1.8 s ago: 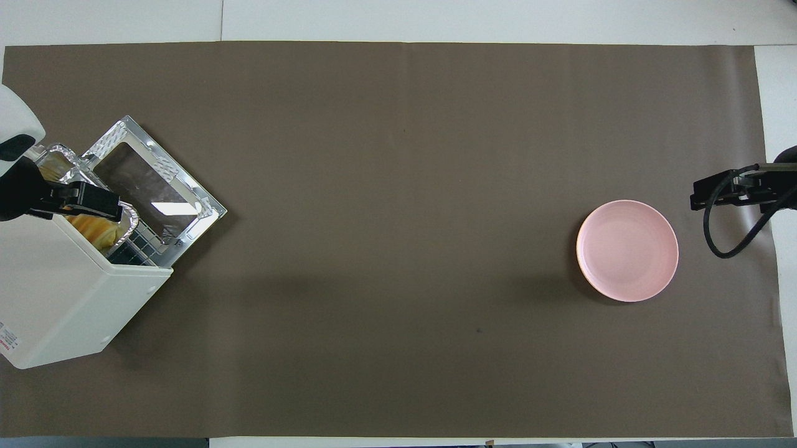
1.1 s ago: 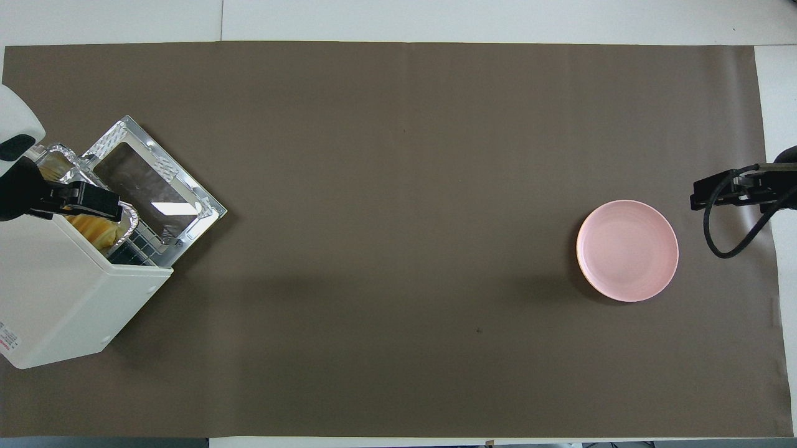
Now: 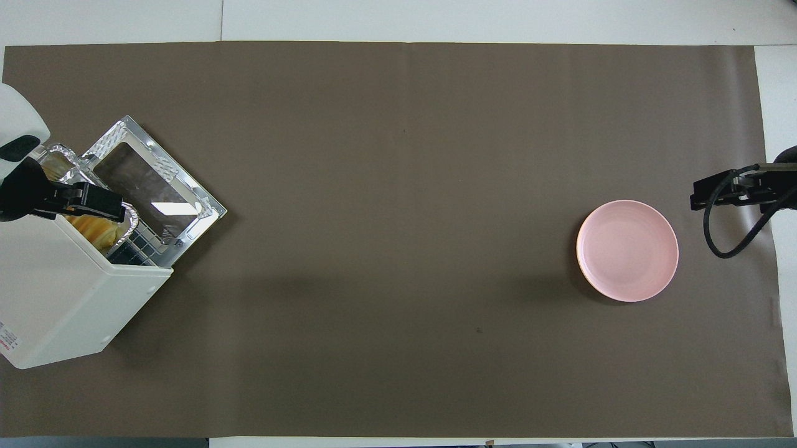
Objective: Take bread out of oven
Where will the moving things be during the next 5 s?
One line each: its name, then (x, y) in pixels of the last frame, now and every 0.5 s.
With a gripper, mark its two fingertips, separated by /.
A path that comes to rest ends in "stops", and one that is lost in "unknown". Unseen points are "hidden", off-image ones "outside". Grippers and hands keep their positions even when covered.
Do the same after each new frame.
robot's left gripper: (116, 212)/(50, 210) (113, 205)/(47, 206) (160, 146)/(97, 162) (152, 134)/(101, 160) (160, 156)/(117, 184) (150, 156)/(105, 184) (132, 160)/(84, 186) (134, 166)/(86, 192) (137, 170)/(91, 196) (130, 177)/(85, 203) (122, 186)/(101, 198)

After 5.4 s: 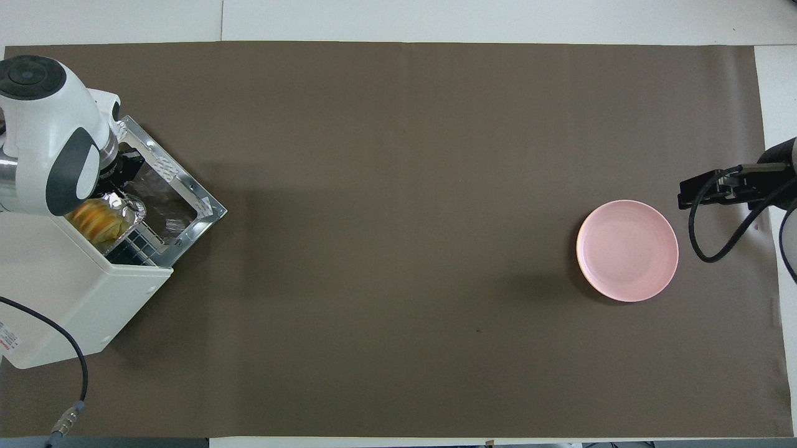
foil tray: (85, 197) (107, 186) (182, 179) (266, 180) (317, 153) (389, 154) (402, 199) (409, 219) (412, 227) stops
golden ridged bread roll: (82, 204) (111, 190) (188, 177) (271, 176) (321, 152) (385, 154) (397, 199) (403, 219) (404, 227) stops
robot's left gripper: (116, 189)/(115, 190) (147, 171)/(146, 171) (227, 160)/(226, 160) (309, 159)/(308, 160) (362, 142)/(361, 142) (421, 177)/(420, 177) (435, 213)/(434, 213) (441, 228)/(441, 228) (442, 235)/(441, 235) (448, 235)/(437, 234) (463, 228)/(420, 226)
robot's right gripper: (749, 201)/(684, 201) (749, 201)/(684, 201) (749, 201)/(684, 201) (751, 202)/(686, 201) (752, 202)/(686, 201) (757, 203)/(691, 201) (757, 205)/(692, 203) (746, 205)/(682, 204) (742, 206)/(679, 206) (724, 205)/(660, 207) (710, 202)/(650, 200)

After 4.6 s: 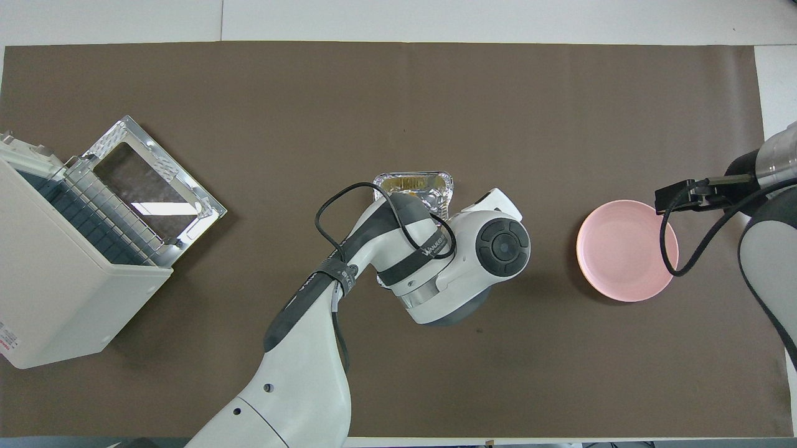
robot's left gripper: (451, 233)/(433, 233) (463, 225)/(419, 224) (450, 194)/(402, 200) (392, 156)/(340, 167) (244, 137)/(180, 140) (134, 169)/(60, 173) (109, 192)/(39, 196) (124, 200)/(57, 198) (136, 197)/(69, 195) stops
robot's right gripper: (724, 205)/(661, 207) (710, 199)/(649, 197) (688, 194)/(628, 194) (653, 181)/(595, 180) (582, 173)/(527, 170) (526, 184)/(474, 182) (478, 204)/(431, 198) (478, 211)/(433, 203) (477, 225)/(434, 217) (469, 234)/(427, 228) (457, 234)/(438, 231)

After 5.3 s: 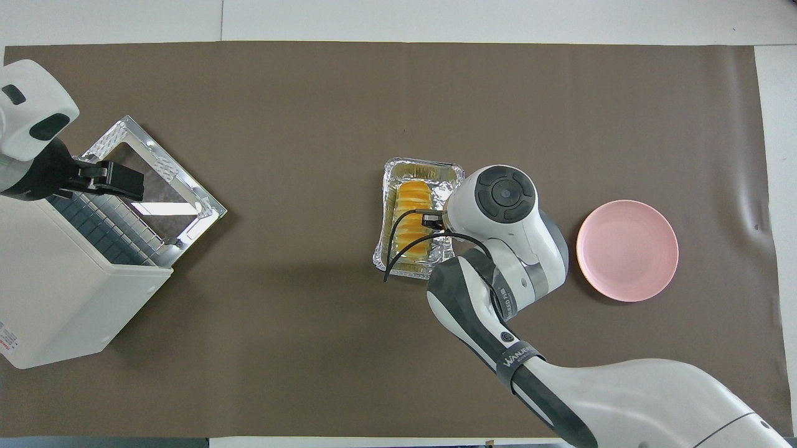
foil tray: (418, 219) (502, 188) (601, 158) (628, 138) (620, 136) (616, 145) (614, 150) stops
golden ridged bread roll: (412, 219) (490, 190) (585, 161) (612, 143) (606, 141) (602, 150) (601, 154) stops
robot's right gripper: (450, 227)/(449, 227) (526, 191)/(525, 190) (641, 168)/(640, 168) (654, 134)/(653, 134) (644, 136)/(643, 136) (638, 149)/(637, 149) (640, 154)/(637, 155) (660, 144)/(626, 149) (635, 137)/(594, 140) (621, 146)/(582, 150) (606, 151)/(588, 153)

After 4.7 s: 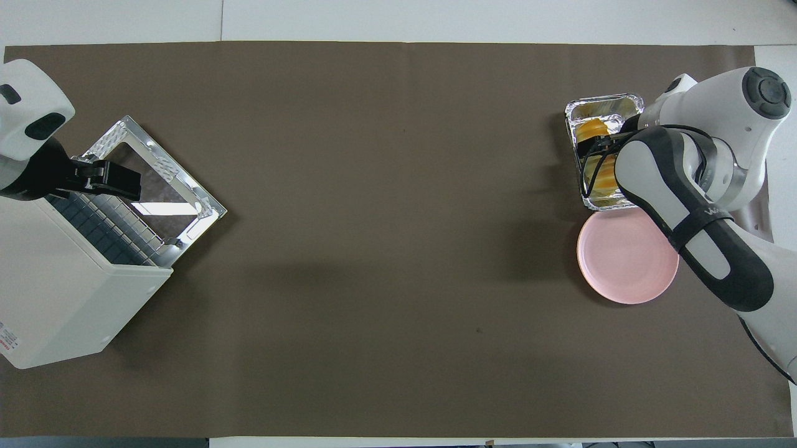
golden ridged bread roll: (600, 157) (604, 157) (634, 153) (639, 210) (642, 256) (643, 265) (644, 265) (636, 258) (623, 257) stops
robot's right gripper: (615, 149)/(580, 153) (604, 152)/(598, 152) (636, 148)/(632, 149) (644, 198)/(639, 198) (646, 256)/(642, 256) (644, 260)/(640, 260) (646, 260)/(642, 260) (638, 253)/(634, 253) (623, 252)/(619, 252) (642, 248)/(607, 253) (663, 230)/(617, 237)

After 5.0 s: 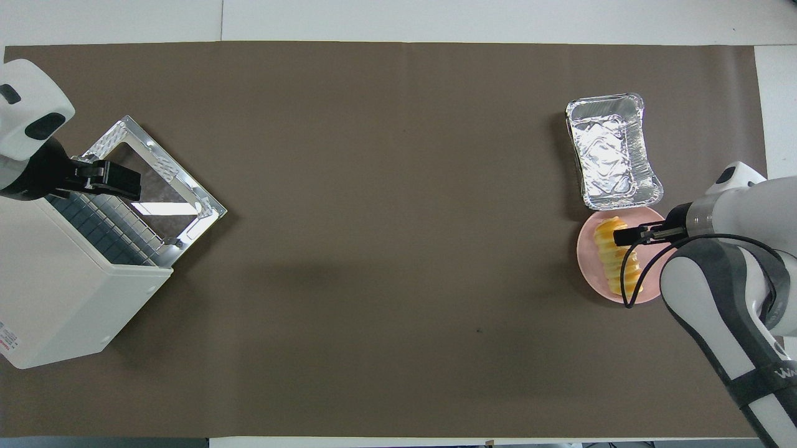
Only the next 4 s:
robot's right gripper: (663, 230)/(617, 237) (702, 223)/(650, 231) (768, 213)/(704, 220) (771, 203)/(707, 208) (773, 199)/(707, 202) (772, 198)/(707, 200) (782, 200)/(717, 200) stops

